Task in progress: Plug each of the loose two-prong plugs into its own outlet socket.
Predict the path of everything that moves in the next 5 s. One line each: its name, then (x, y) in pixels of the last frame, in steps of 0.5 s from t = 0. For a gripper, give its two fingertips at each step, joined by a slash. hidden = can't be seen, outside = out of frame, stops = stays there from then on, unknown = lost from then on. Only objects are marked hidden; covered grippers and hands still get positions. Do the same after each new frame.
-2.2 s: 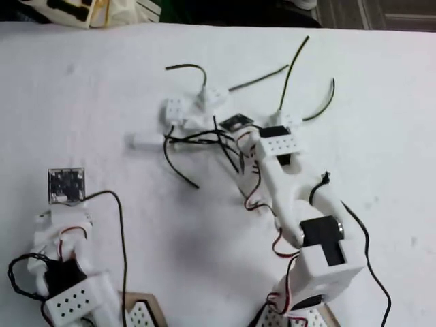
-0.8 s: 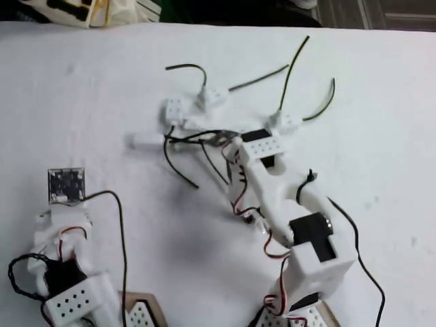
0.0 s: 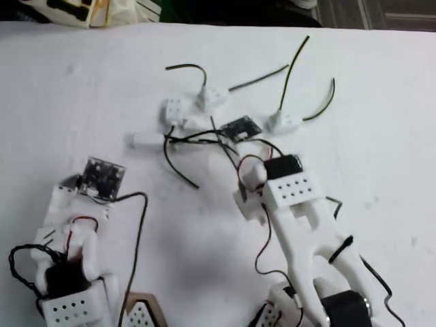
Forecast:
white outlet socket with black wire: (149, 141) (149, 141) (149, 141) (151, 136) (153, 130) (149, 132) (143, 134) (144, 142) (146, 150) (149, 158) (149, 187)
white two-prong plug with black wire: (245, 185) (249, 191) (249, 191) (249, 191) stops
white outlet socket with black wire: (175, 111) (175, 111) (175, 111) (175, 109) (175, 107) (176, 104) (176, 102) (175, 106) (172, 111) (170, 116) (165, 124)
left gripper: (92, 183)/(76, 176) (101, 184)/(75, 168) (142, 166)/(124, 142) (147, 153)/(135, 131) (152, 141)/(147, 121) (152, 141)/(148, 121) (150, 144)/(147, 125) (148, 153)/(144, 134) (145, 165)/(142, 144) (142, 176)/(139, 154) (143, 197)/(133, 173)
right gripper: (240, 189)/(251, 184) (243, 193)/(255, 189) (243, 193)/(255, 189) (243, 193)/(255, 190) stops

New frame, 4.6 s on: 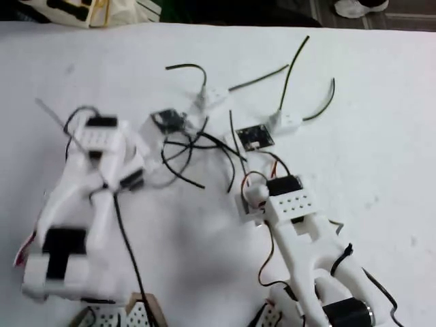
white outlet socket with black wire: (146, 170) (150, 191) (151, 203) stops
white two-prong plug with black wire: (251, 194) (251, 194) (251, 195) (248, 194) (231, 196) (202, 205) (183, 207) (179, 206) (178, 208) (171, 208) (154, 202)
white outlet socket with black wire: (168, 121) (164, 125) (161, 128) stops
left gripper: (142, 185)/(138, 163) (144, 199)/(132, 175) (140, 203)/(124, 178) (127, 185)/(108, 167) (122, 163)/(99, 159) (145, 165)/(124, 163) (172, 185)/(159, 179) (179, 198)/(171, 189) (166, 193)/(157, 185) (113, 184)/(102, 180) (66, 193)/(59, 193)
right gripper: (245, 196)/(257, 193) (245, 196)/(257, 193) (244, 197)/(257, 193) (239, 196)/(254, 191) (220, 197)/(238, 191) (191, 204)/(206, 196) (173, 210)/(186, 199) (171, 217)/(183, 203) (172, 221)/(184, 206) (164, 215)/(177, 203) (144, 201)/(158, 194)

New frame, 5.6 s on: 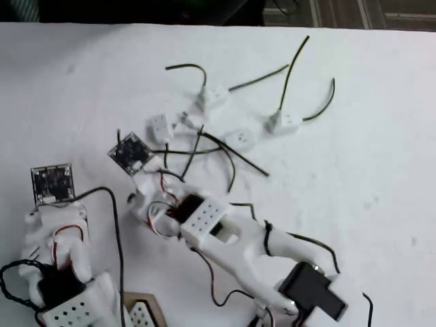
white two-prong plug with black wire: (141, 202) (138, 205) (137, 208) (139, 207) (140, 206) (141, 207) (152, 208) (176, 203) (182, 199) (180, 199) (178, 198)
right gripper: (131, 199)/(145, 192) (128, 202)/(142, 195) (127, 205)/(142, 198) (129, 204)/(143, 197) (130, 203)/(144, 196) (133, 206)/(146, 198) (147, 211)/(159, 201) (171, 207)/(182, 198) (178, 205)/(189, 195) (176, 205)/(188, 195) (174, 206)/(187, 194)

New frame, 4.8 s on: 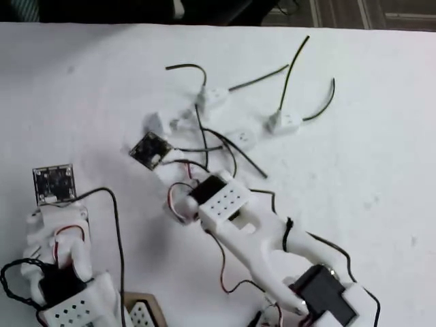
white outlet socket with black wire: hidden hidden hidden (211, 240) (206, 246) (202, 253) (199, 259) (198, 260) (211, 255) (228, 249) (233, 242)
white two-prong plug with black wire: (178, 199) (177, 198) hidden (189, 247) (184, 254) (180, 260) (177, 265) (176, 266) (190, 259) (207, 250) (211, 245)
right gripper: (174, 206)/(187, 195) (174, 206)/(188, 192) (164, 178)/(181, 168) (211, 131)/(226, 126) (205, 191)/(219, 182) (196, 221)/(211, 210) (185, 233)/(201, 219) (179, 233)/(197, 219) (212, 208)/(227, 198) (255, 178)/(266, 173) (272, 158)/(290, 155)

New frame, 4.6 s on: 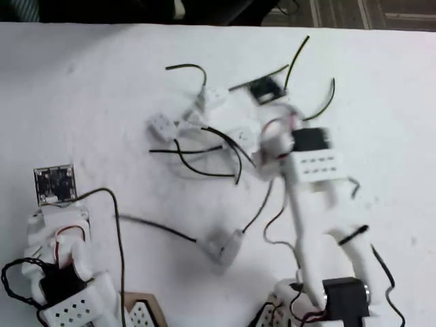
white outlet socket with black wire: (231, 248) (234, 240) (235, 236) (235, 237) (234, 241) (237, 244) (251, 230) (295, 160) (326, 130) (323, 139) (320, 139)
white two-prong plug with black wire: (210, 249) (212, 244) (213, 242) (212, 243) (212, 245) (215, 250) (232, 241) (272, 173) (299, 143) (304, 156) (302, 153)
right gripper: (263, 172)/(274, 168) (274, 155)/(294, 151) (260, 173)/(284, 166) (223, 223)/(245, 208) (211, 236)/(234, 221) (219, 236)/(238, 225) (244, 214)/(256, 207) (290, 151)/(302, 149) (321, 123)/(335, 124) (311, 131)/(332, 132) (258, 144)/(281, 139)

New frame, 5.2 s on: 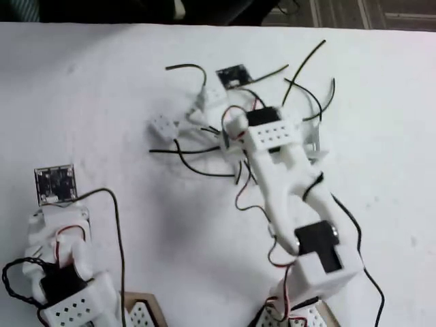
white two-prong plug with black wire: (188, 126) (188, 126) (185, 126) (227, 181) (251, 214) (247, 215) (248, 215) (251, 217) (253, 217) (248, 196) (248, 191)
right gripper: (230, 150)/(251, 142) (221, 155)/(237, 148) (230, 147)/(240, 143) (245, 167)/(254, 163) (243, 186)/(253, 181) (227, 208)/(241, 199) (233, 210)/(251, 201) (236, 209)/(253, 201) (240, 207)/(252, 201) (240, 192)/(251, 185) (240, 187)/(251, 180)

